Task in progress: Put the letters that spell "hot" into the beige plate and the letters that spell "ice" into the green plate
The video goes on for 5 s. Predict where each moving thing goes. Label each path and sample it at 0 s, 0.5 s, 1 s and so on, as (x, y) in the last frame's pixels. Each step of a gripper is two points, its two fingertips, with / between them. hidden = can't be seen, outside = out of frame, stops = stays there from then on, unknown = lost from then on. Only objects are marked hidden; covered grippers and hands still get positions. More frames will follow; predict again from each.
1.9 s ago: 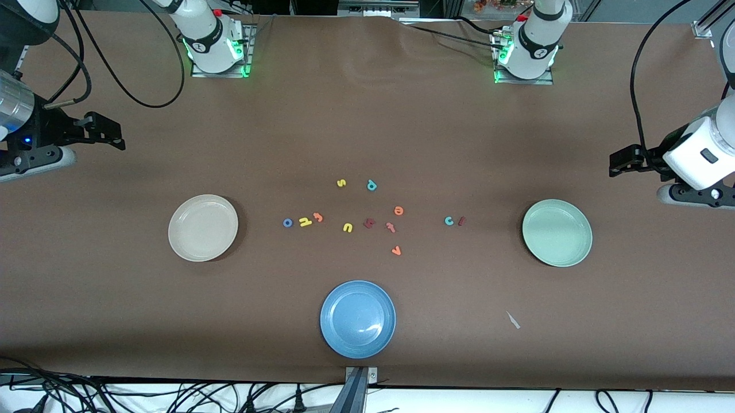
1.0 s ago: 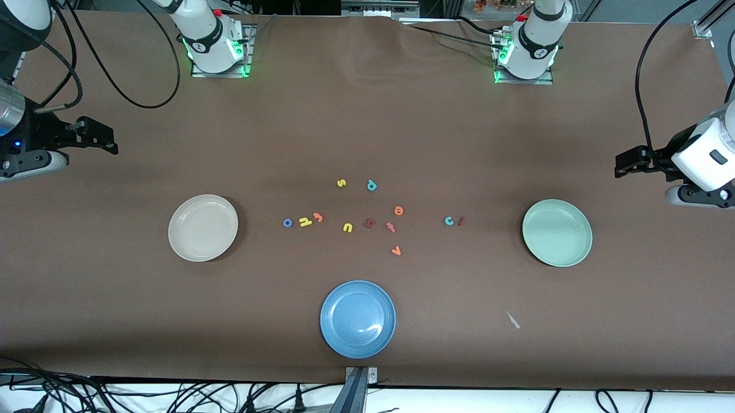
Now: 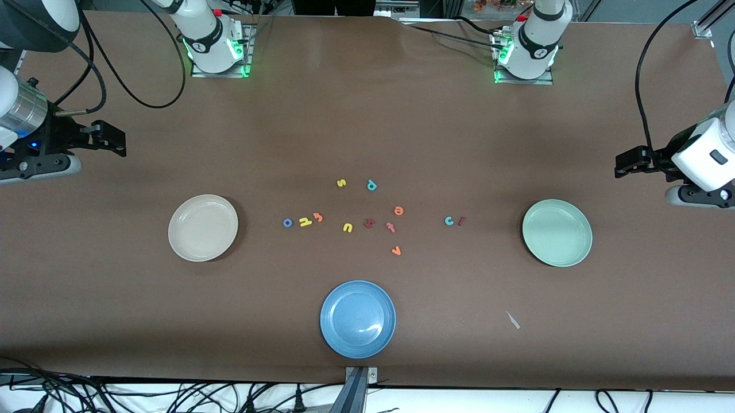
robot's right gripper: (77, 160)/(123, 153) (77, 161)/(123, 155) (71, 161)/(117, 155) (69, 161)/(115, 156) (66, 160)/(109, 156) (69, 161)/(112, 156) (71, 161)/(114, 157) (72, 161)/(116, 157) (79, 162)/(123, 157) (78, 162)/(122, 156) (99, 163)/(142, 156)

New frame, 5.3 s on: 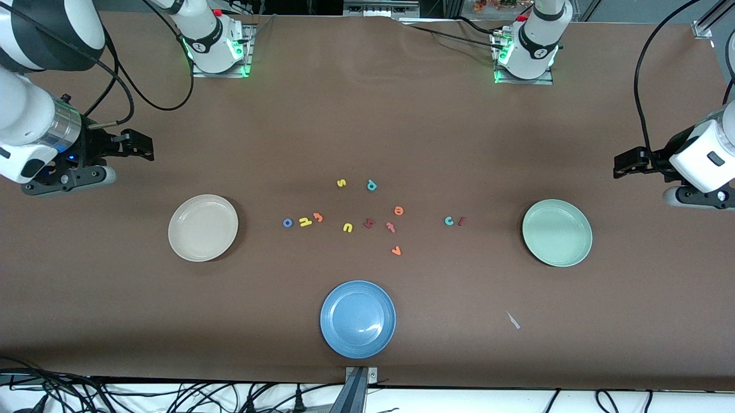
robot's left gripper: (616, 174)/(663, 177) (613, 175)/(659, 178) (582, 193)/(626, 200) (507, 229)/(541, 237) (469, 222)/(493, 229) (461, 218)/(476, 222) (454, 215)/(466, 219) (452, 218)/(464, 221) (455, 220)/(466, 223) (460, 222)/(468, 224) (464, 225)/(466, 225)
robot's right gripper: (108, 165)/(151, 157) (152, 179)/(191, 168) (210, 199)/(245, 190) (243, 219)/(274, 211) (262, 222)/(291, 216) (274, 222)/(301, 217) (269, 225)/(296, 219) (271, 225)/(295, 220) (279, 225)/(291, 222) (277, 225)/(286, 223) (221, 224)/(230, 220)

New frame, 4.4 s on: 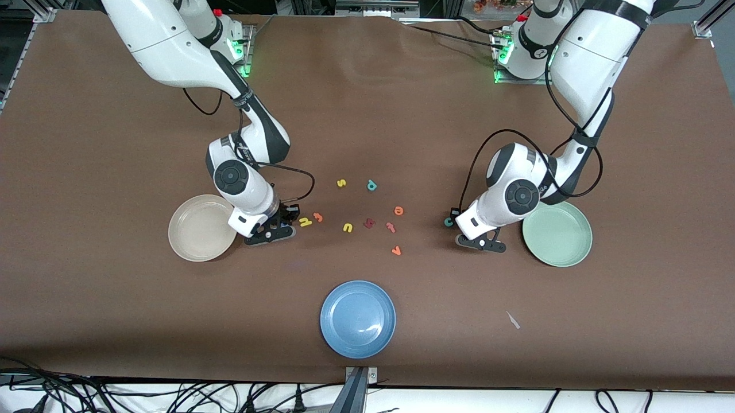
blue letter o: (287, 223) hidden hidden hidden (210, 227) stops
robot's left gripper: (458, 221)/(468, 223) (463, 223)/(465, 224) (503, 234)/(506, 234) (582, 215)/(585, 215) (564, 217)/(573, 219) (530, 232)/(561, 234) (463, 235)/(492, 226) (437, 227)/(463, 215) (437, 223)/(456, 215) (439, 221)/(448, 218) (440, 221)/(447, 219)
robot's right gripper: (280, 225)/(289, 223) (237, 222)/(246, 219) (198, 223)/(214, 216) (211, 224)/(240, 211) (278, 211)/(308, 203) (293, 219)/(322, 212) (284, 226)/(312, 219) (289, 225)/(314, 218) stops

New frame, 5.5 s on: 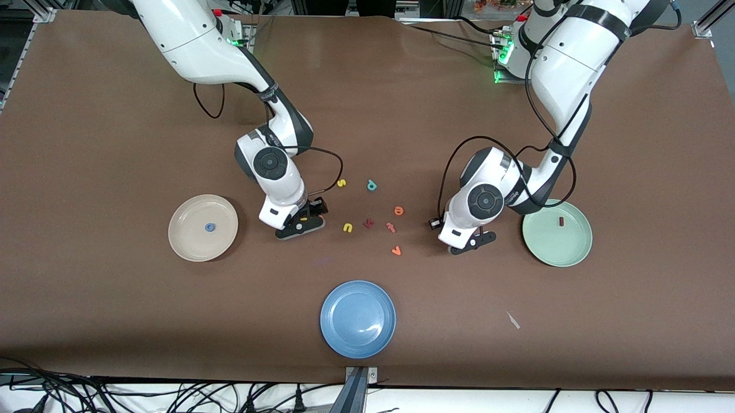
robot's left gripper: (441, 221)/(448, 219) (445, 226)/(453, 222) (446, 226)/(453, 223) (463, 229)/(470, 226) (556, 218)/(564, 217) (549, 225)/(563, 224) (514, 232)/(546, 225) (423, 216)/(454, 207) (391, 206)/(419, 200) (387, 212)/(411, 207) (391, 214)/(410, 210)
robot's right gripper: (294, 225)/(315, 218) (282, 228)/(308, 220) (281, 226)/(307, 218) (283, 226)/(308, 218) (290, 226)/(306, 220) (294, 225)/(304, 222) (285, 226)/(295, 222) (219, 231)/(229, 225) (198, 223)/(216, 213) (225, 218)/(253, 207) (277, 218)/(306, 211)

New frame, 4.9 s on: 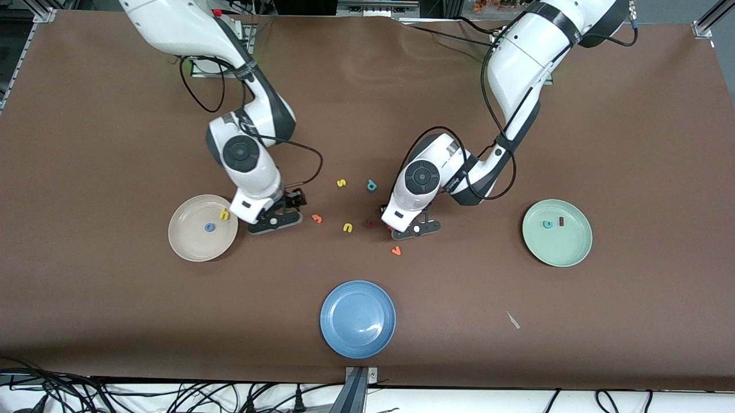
orange letter t: (317, 218) hidden hidden hidden hidden hidden hidden hidden (200, 221) stops
robot's left gripper: (389, 214)/(410, 209) (390, 212)/(407, 209) (393, 211)/(401, 209) (399, 220)/(407, 218) (497, 227)/(507, 226) (551, 229)/(559, 229) (539, 230)/(551, 230) (556, 246)/(591, 244) (608, 216)/(653, 214) (629, 195)/(678, 195) (615, 193)/(664, 195)
robot's right gripper: (267, 217)/(296, 209) (300, 221)/(326, 214) (309, 220)/(328, 215) (311, 221)/(325, 217) (308, 223)/(314, 221) (242, 227)/(248, 224) (189, 219)/(195, 215) (179, 224)/(204, 210) (168, 217)/(202, 203) (140, 173)/(179, 162) (123, 147)/(168, 138)

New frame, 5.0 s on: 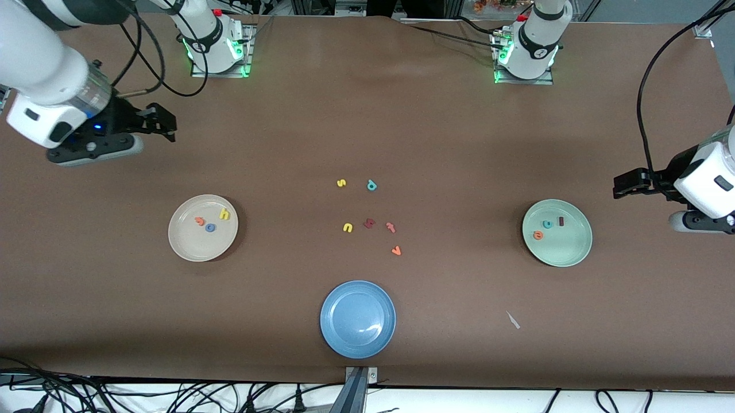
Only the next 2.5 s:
robot's right gripper: (126, 147)/(170, 139) (103, 148)/(148, 141) (96, 150)/(141, 144) (89, 148)/(133, 143) (78, 145)/(124, 140) (79, 146)/(124, 141)

